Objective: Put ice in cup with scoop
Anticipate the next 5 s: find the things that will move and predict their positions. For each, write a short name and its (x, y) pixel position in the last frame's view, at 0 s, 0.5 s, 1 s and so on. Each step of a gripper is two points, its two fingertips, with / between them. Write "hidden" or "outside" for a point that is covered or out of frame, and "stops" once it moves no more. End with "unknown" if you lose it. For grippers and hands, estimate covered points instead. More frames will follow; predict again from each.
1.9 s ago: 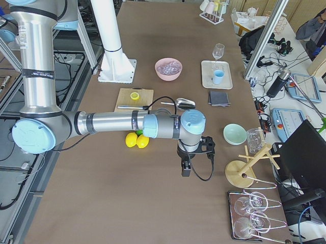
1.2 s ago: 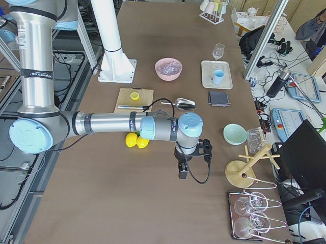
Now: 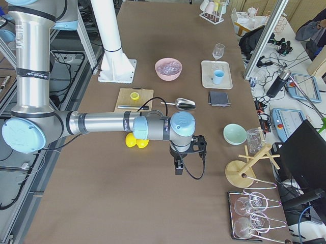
robot's left gripper: (197, 2)/(191, 6) (199, 11)/(191, 15) (198, 22)/(189, 25) (192, 36)/(181, 37) (184, 42)/(174, 41) (181, 46)/(170, 44) (179, 47)/(169, 45) (178, 51)/(168, 50) (177, 57)/(166, 57) (178, 61)/(167, 60) (177, 61)/(167, 60)
robot's right gripper: (177, 153)/(178, 171) (178, 148)/(180, 166) (181, 142)/(182, 159) (185, 129)/(185, 145) (184, 115)/(183, 129) (182, 105)/(181, 118) (180, 96)/(178, 107) (175, 94)/(173, 105) (170, 96)/(169, 106) (167, 99)/(166, 109) (165, 100)/(164, 109)

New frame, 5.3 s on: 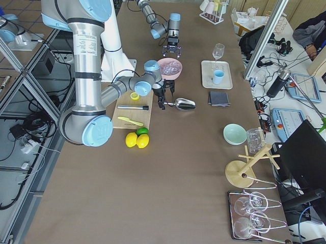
metal scoop: (182, 104) (182, 104) (182, 105) (182, 104) (179, 100) (176, 96) (173, 90) (170, 84) (169, 80) (168, 75) (168, 72)
robot's right gripper: (164, 101)/(164, 109) (164, 103)/(164, 109) (164, 103)/(164, 109) (165, 104)/(164, 106) (161, 102)/(161, 105) (158, 101)/(159, 103) (156, 95)/(157, 97) (153, 88)/(155, 90) (155, 80)/(158, 81) (158, 79)/(161, 79) (161, 75)/(164, 74)

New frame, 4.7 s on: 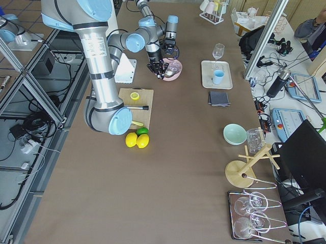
metal scoop: (168, 73) (168, 71) (169, 69) (167, 69) (165, 70) (166, 68) (166, 67) (167, 66) stops
robot's right gripper: (160, 79)/(163, 79) (162, 73)/(165, 73) (164, 72)/(168, 72) (163, 72)/(167, 71) (162, 74)/(165, 73) (161, 71)/(165, 71) (163, 69)/(167, 68) (164, 68)/(167, 68) (164, 68)/(168, 68) stops

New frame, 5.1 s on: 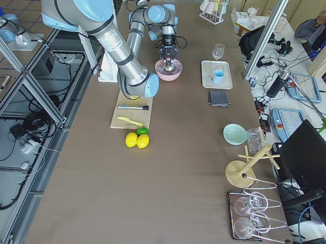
robot's right gripper: (167, 67)/(170, 67) (167, 66)/(170, 66) (167, 70)/(170, 70) (166, 73)/(169, 73) (167, 76)/(170, 76) (166, 77)/(169, 76) (166, 78)/(169, 78) (165, 80)/(168, 80) (164, 79)/(167, 79) (164, 80)/(167, 79) (168, 82)/(171, 82)

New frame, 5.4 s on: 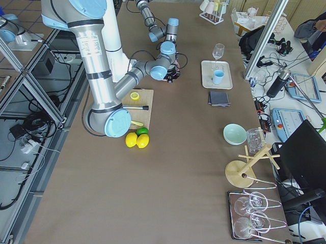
metal scoop: (170, 72) (173, 71) (181, 74) (190, 77) (199, 78) (208, 77) (211, 76) stops
robot's left gripper: (174, 65)/(163, 64) (174, 65)/(163, 64) (174, 65)/(163, 64) (174, 65)/(164, 63) (173, 60)/(163, 59) (172, 55)/(161, 54) (174, 51)/(163, 50) (184, 42)/(174, 42) (194, 23)/(185, 25) (197, 3)/(191, 6) outside/(187, 3)
robot's right gripper: (168, 82)/(171, 82) (170, 80)/(173, 80) (176, 81)/(180, 81) (184, 87)/(187, 88) (194, 89)/(197, 90) (201, 86)/(204, 88) (207, 81)/(210, 83) (206, 79)/(209, 81) (204, 79)/(206, 81) (203, 77)/(206, 78) (204, 77)/(207, 78)

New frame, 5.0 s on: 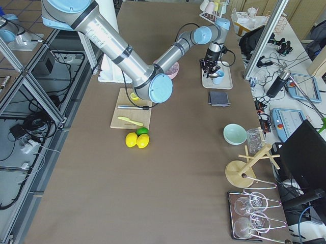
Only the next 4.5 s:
metal scoop: (213, 74) (212, 79) (210, 88) (205, 105) (201, 121) (198, 133) (196, 136) (192, 137) stops
robot's left gripper: (191, 0)/(187, 3) outside/(183, 0) outside outside outside outside outside outside outside outside
robot's right gripper: (204, 77)/(207, 78) (205, 77)/(207, 78) (195, 90)/(197, 92) (181, 110)/(182, 113) (176, 124)/(176, 126) (177, 130)/(176, 133) (176, 134)/(176, 137) (176, 135)/(175, 138) (175, 129)/(175, 140) (174, 129)/(175, 143)

